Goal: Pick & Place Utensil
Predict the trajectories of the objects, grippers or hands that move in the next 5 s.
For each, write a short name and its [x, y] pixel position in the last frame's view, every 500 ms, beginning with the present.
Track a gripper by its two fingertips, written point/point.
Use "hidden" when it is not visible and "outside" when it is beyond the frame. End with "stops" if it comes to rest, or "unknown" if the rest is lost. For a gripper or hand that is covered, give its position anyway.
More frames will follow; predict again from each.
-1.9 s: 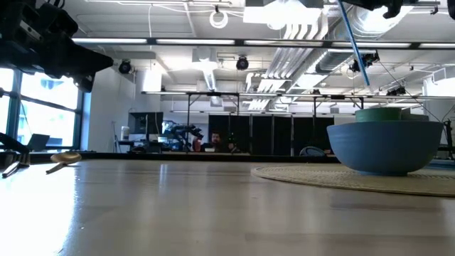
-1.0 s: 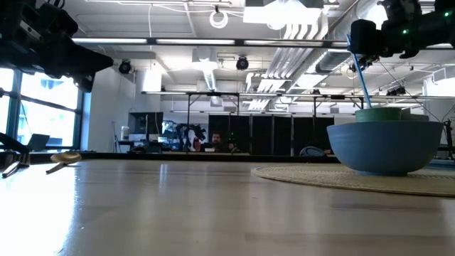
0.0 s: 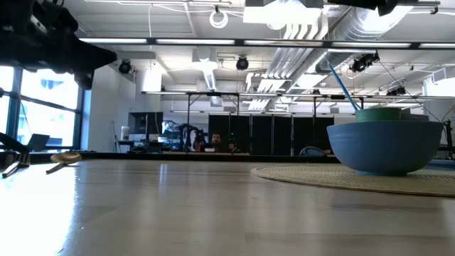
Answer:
gold spoon: [63, 162] [63, 162] [63, 162] [63, 162] [63, 162] [63, 162] [63, 162] [63, 162] [72, 163] [93, 162] [106, 162]
robot's left gripper: [116, 57]/[116, 57] [121, 56]/[121, 56] [122, 67]/[122, 67] [130, 77]/[130, 77] [142, 114]/[142, 114] [93, 110]/[93, 110] [61, 128]/[71, 128] [59, 148]/[74, 146] [69, 163]/[83, 163] [113, 155]/[114, 155] [136, 149]/[139, 149]
robot's right gripper: outside [310, 20]/[308, 29] [311, 11]/[307, 22] [310, 12]/[307, 23] [310, 9]/[307, 21] [311, 11]/[307, 22] [311, 12]/[307, 23] [311, 11]/[307, 22] [311, 10]/[307, 21] [312, 3]/[308, 15] [312, 4]/[308, 16]

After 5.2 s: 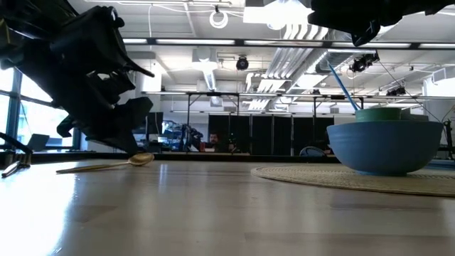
gold spoon: [107, 164] [107, 164] [107, 164] [138, 153] [171, 154] [200, 170] [199, 171] [197, 171] [196, 171] [196, 171] [200, 171]
robot's left gripper: [135, 148]/[138, 148] [123, 155]/[133, 156] [122, 163]/[130, 164] [149, 160]/[150, 160] [199, 159]/[200, 159] [226, 175]/[227, 176] [209, 157]/[212, 160] [172, 84]/[174, 84] [151, 61]/[153, 59] [149, 66]/[151, 64] [149, 58]/[152, 57]
robot's right gripper: [312, 5]/[308, 17] [312, 7]/[308, 19] [312, 7]/[308, 19] [323, 5]/[317, 15] [338, 10]/[325, 20] [323, 46]/[307, 50] [298, 75]/[288, 78] [203, 120]/[202, 119] [174, 165]/[176, 161] [178, 174]/[178, 172] [191, 184]/[191, 184]

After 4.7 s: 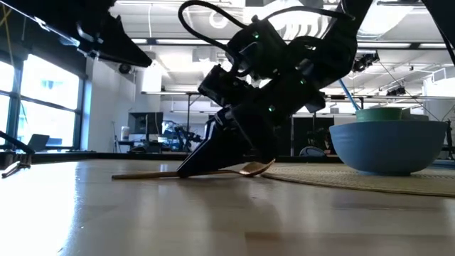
gold spoon: [196, 171] [201, 171] [201, 171] [205, 170] [208, 170] [209, 170] [208, 170] [209, 159] [242, 107] [311, 82] [347, 100]
robot's left gripper: [150, 62]/[153, 60] [148, 57]/[152, 56] [148, 57]/[152, 56] [132, 52]/[136, 50] stops
robot's right gripper: [183, 178]/[183, 176] [190, 184]/[190, 183] [191, 184]/[192, 183] [204, 172]/[204, 171] [197, 151]/[198, 150] [194, 173]/[195, 172] [195, 173]/[196, 172] [194, 170]/[194, 170] [218, 110]/[219, 110] [305, 62]/[305, 62] [339, 118]/[339, 118]

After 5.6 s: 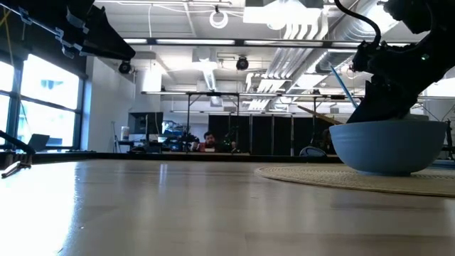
gold fork: [17, 166] [17, 166] [17, 166] [17, 166] [17, 166] [16, 166] [19, 166] [49, 166] [70, 167] [101, 137] [152, 138]
robot's left gripper: [133, 54]/[136, 51] [133, 54]/[136, 51] [134, 55]/[135, 50] [95, 94]/[92, 89] [57, 138]/[64, 134] [18, 149]/[30, 148] [7, 163]/[21, 164] [55, 159]/[65, 157] [82, 166]/[90, 166] [99, 154]/[101, 153] [177, 126]/[178, 125]
robot's right gripper: [344, 128]/[344, 129] [344, 128]/[345, 130] [346, 98]/[346, 100] [343, 50]/[342, 52] [331, 45]/[330, 46] [329, 46]/[328, 47] [328, 46]/[328, 47] [328, 45]/[327, 46] [327, 45]/[327, 46] [326, 33]/[325, 34] [317, 33]/[315, 34]

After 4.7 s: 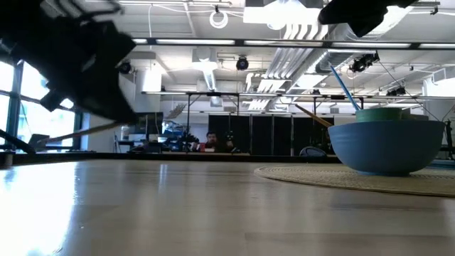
gold fork: [114, 125] [178, 147] [201, 164] [202, 163] [204, 162] [205, 162] [208, 166] stops
robot's left gripper: [136, 121]/[136, 121] [196, 142]/[197, 142] [217, 162]/[219, 162] [215, 166]/[217, 166] [210, 162]/[211, 162] [207, 161]/[210, 160] [202, 163]/[210, 162] [188, 99]/[195, 98] [153, 63]/[159, 62] [147, 65]/[153, 65] [116, 63]/[122, 63]
robot's right gripper: [320, 18]/[319, 19] [317, 39]/[316, 40] [319, 41]/[318, 42] [323, 44]/[321, 46] [324, 45]/[322, 47] [324, 45]/[322, 47] [315, 46]/[314, 48] [268, 66]/[268, 67] [218, 101]/[222, 102] [202, 134]/[222, 139] [203, 160]/[222, 163]

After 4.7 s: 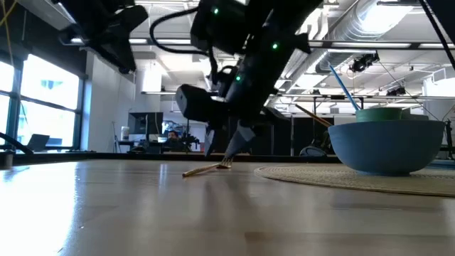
gold fork: [209, 167] [211, 167] [222, 166] [225, 168] [211, 169] [230, 136] [276, 81] [386, 36] [431, 80] [430, 102] [423, 116]
robot's left gripper: [131, 68]/[136, 68] [116, 62]/[122, 62] [116, 62]/[123, 61] [116, 62]/[123, 61] [115, 63]/[121, 62] [110, 65]/[115, 65] [97, 54]/[102, 54] stops
robot's right gripper: [205, 151]/[224, 154] [204, 167]/[222, 169] [214, 170]/[222, 170] [215, 172]/[218, 172] [195, 171]/[197, 172] [172, 157]/[173, 157] [225, 93]/[226, 93] [352, 51]/[353, 51] [426, 87]/[426, 87] [418, 132]/[419, 132] [411, 139]/[412, 139]

